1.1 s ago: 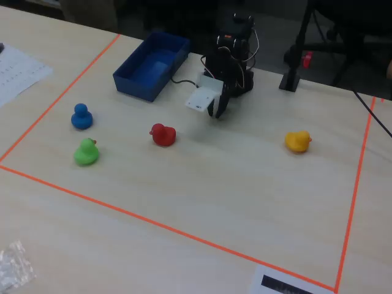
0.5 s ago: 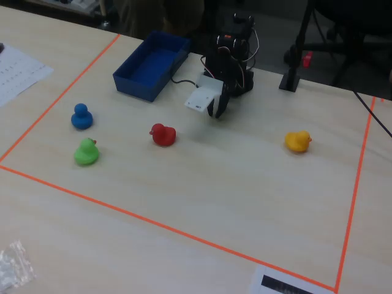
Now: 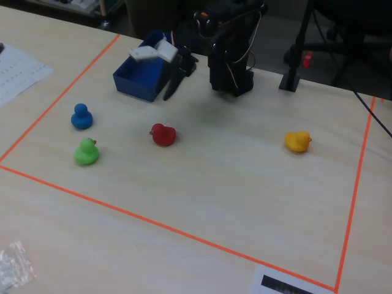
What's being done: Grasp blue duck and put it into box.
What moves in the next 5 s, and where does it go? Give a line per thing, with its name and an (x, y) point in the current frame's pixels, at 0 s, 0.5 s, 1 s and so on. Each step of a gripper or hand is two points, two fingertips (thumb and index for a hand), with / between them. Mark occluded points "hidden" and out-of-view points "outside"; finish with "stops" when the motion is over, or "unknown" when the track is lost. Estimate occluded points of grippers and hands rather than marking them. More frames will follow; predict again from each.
blue rubber duck: (81, 117) (81, 117) (81, 117) (81, 117) (81, 117) (77, 116) (84, 58) (126, 37) (139, 40) (150, 49) (159, 66)
black robot gripper: (164, 100)/(157, 90) (112, 90)/(109, 79) (59, 80)/(62, 68) (73, 109)/(73, 94) (83, 126)/(80, 110) (76, 115)/(75, 108) (83, 58)/(85, 53) (126, 37)/(127, 32) (138, 41)/(140, 36) (149, 49)/(149, 41) (158, 64)/(155, 51)
human hand: outside outside (391, 121)/(388, 125) (391, 148)/(385, 151) (391, 160)/(388, 168) (391, 146)/(386, 150) outside outside outside outside outside

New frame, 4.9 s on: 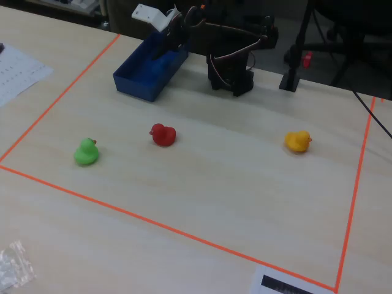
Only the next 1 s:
black robot gripper: (153, 59)/(150, 45) (179, 85)/(176, 76) (206, 110)/(201, 107)

